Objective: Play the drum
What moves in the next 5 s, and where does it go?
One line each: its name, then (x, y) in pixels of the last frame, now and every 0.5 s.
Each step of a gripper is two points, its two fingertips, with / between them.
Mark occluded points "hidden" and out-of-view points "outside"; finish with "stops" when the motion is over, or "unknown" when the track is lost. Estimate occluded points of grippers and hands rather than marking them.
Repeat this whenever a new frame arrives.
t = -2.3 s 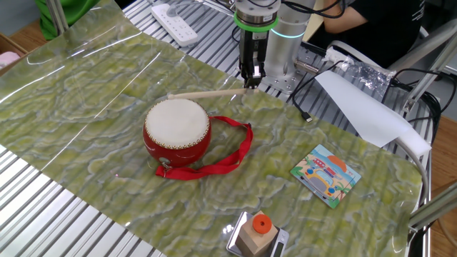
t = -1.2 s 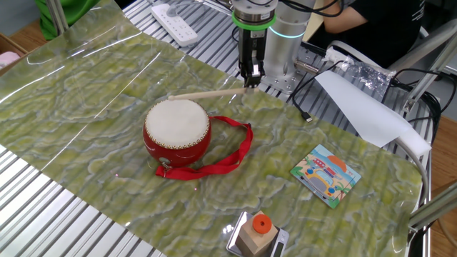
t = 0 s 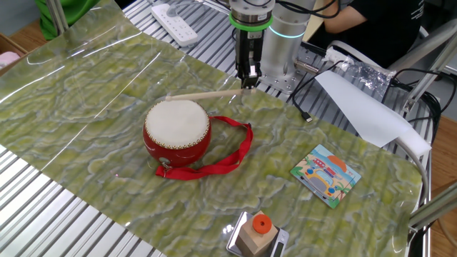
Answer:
wooden drumstick: (211, 94) (212, 97) (211, 101) (207, 101) (202, 101) (190, 101) (186, 99) (186, 107) (187, 109) stops
gripper: (247, 94)/(246, 90) (248, 94)/(246, 90) (248, 94)/(246, 91) (244, 95)/(242, 91) (239, 95)/(238, 91) (226, 96)/(225, 92) (221, 97)/(221, 94) (221, 107)/(221, 104) (222, 109)/(222, 106) (222, 112)/(222, 109) (223, 114)/(223, 110)

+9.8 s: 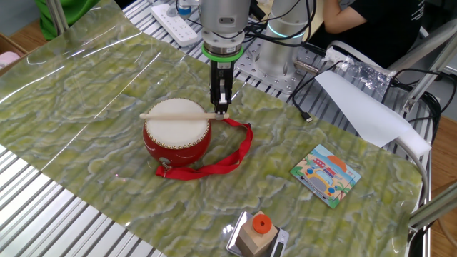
gripper: (219, 119)/(219, 115) (219, 119)/(219, 115) (219, 119)/(219, 115) (220, 120)/(219, 114) (221, 120)/(220, 114) (221, 122)/(220, 113) (221, 121)/(219, 110) (222, 111)/(219, 101) (223, 101)/(218, 91) (227, 90)/(221, 84) (231, 81)/(225, 79)

